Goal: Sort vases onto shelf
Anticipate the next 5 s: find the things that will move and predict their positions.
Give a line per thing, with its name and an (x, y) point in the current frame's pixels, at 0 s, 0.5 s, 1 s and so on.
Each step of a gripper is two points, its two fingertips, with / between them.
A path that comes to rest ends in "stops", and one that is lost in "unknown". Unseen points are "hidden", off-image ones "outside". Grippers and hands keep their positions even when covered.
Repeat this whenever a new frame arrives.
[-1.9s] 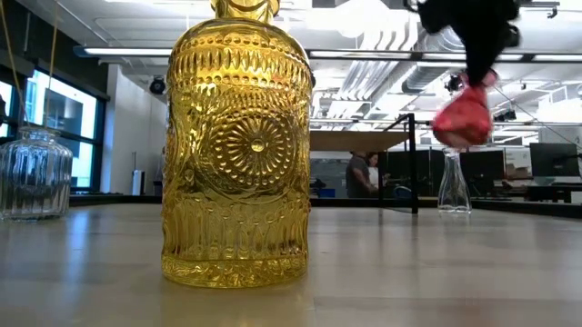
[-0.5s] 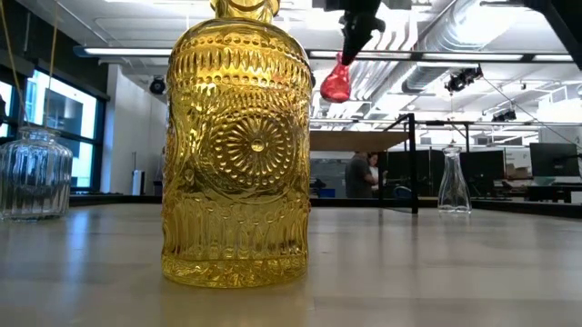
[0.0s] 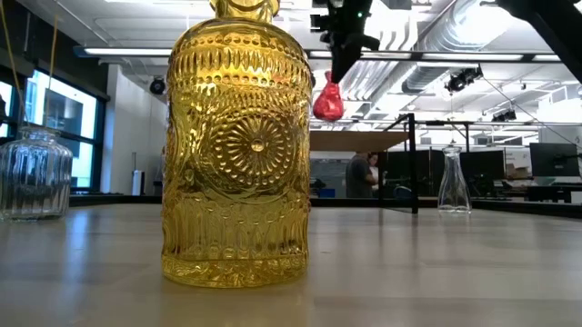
red glass vase: (328, 98) (323, 107) (321, 113) stops
robot's right gripper: (335, 83)/(335, 83) (327, 92)/(327, 92) (325, 98)/(325, 98) (327, 101)/(327, 101) (328, 101)/(327, 101) (326, 101)/(324, 100) (325, 99)/(323, 98) (324, 98)/(322, 97) (328, 81)/(327, 80) (366, 61)/(365, 60) (388, 50)/(389, 50)

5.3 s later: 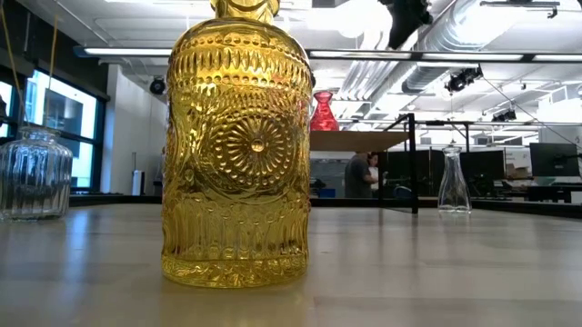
clear tapered glass vase: (454, 183) (454, 183) (454, 183) (454, 183) (454, 183) (455, 183) (456, 183) (463, 183) (465, 173) (454, 131) (427, 67)
robot's right gripper: (389, 45)/(391, 47) (445, 77)/(447, 79) (440, 113)/(443, 115) (442, 129)/(446, 130) (441, 144)/(444, 145) (445, 145)/(449, 145) (450, 155)/(453, 155) (456, 160)/(456, 160) (462, 155)/(462, 155) (450, 99)/(450, 99) (433, 36)/(433, 36)

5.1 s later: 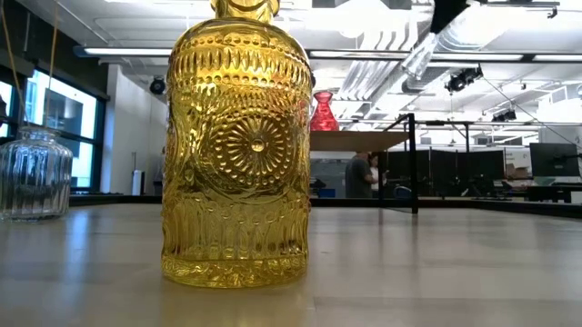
clear tapered glass vase: (421, 54) (387, 73) (364, 87) (370, 98) (374, 108) (369, 113) stops
robot's right gripper: (429, 32)/(429, 32) (394, 52)/(394, 52) (371, 64)/(372, 64) (375, 79)/(375, 79) (377, 84)/(377, 84) (373, 90)/(373, 90) (371, 90)/(371, 90) (372, 93)/(372, 93) (369, 93)/(370, 94) (368, 93)/(369, 93) (364, 92)/(365, 92)

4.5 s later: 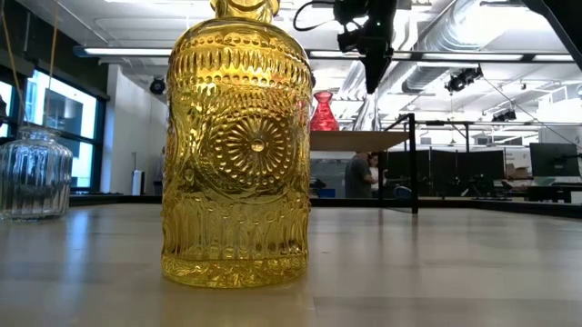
robot's right gripper: (368, 93)/(369, 93) (364, 92)/(365, 92) (365, 92)/(365, 92) (364, 92)/(365, 92) (365, 90)/(366, 90) (364, 67)/(366, 67) (364, 46)/(366, 47) (351, 38)/(352, 43) outside/(347, 5) outside outside

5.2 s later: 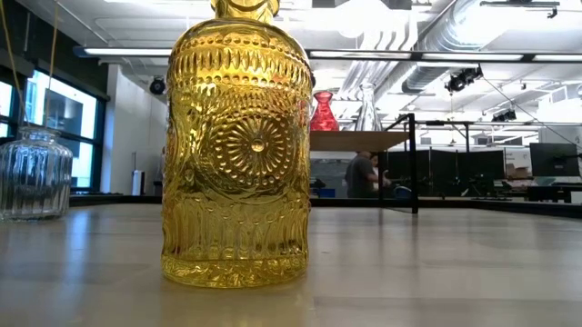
yellow embossed glass vase: (237, 143) (237, 143) (237, 143) (237, 143) (237, 143) (237, 143) (238, 143) (242, 143) (244, 144) (241, 138) (245, 112)
robot's right gripper: outside outside outside outside outside outside outside outside/(266, 27) (263, 28)/(262, 31) (266, 19)/(266, 19) outside

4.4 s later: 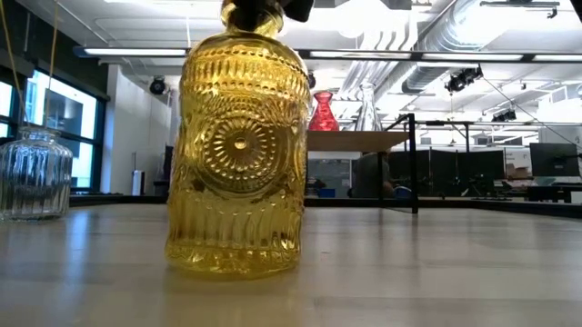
yellow embossed glass vase: (240, 144) (244, 118) (248, 92) (248, 70) (238, 69) (236, 63) (232, 29) (227, 1) hidden hidden hidden
robot's right gripper: (263, 22)/(263, 23) outside outside outside outside outside outside outside outside outside outside

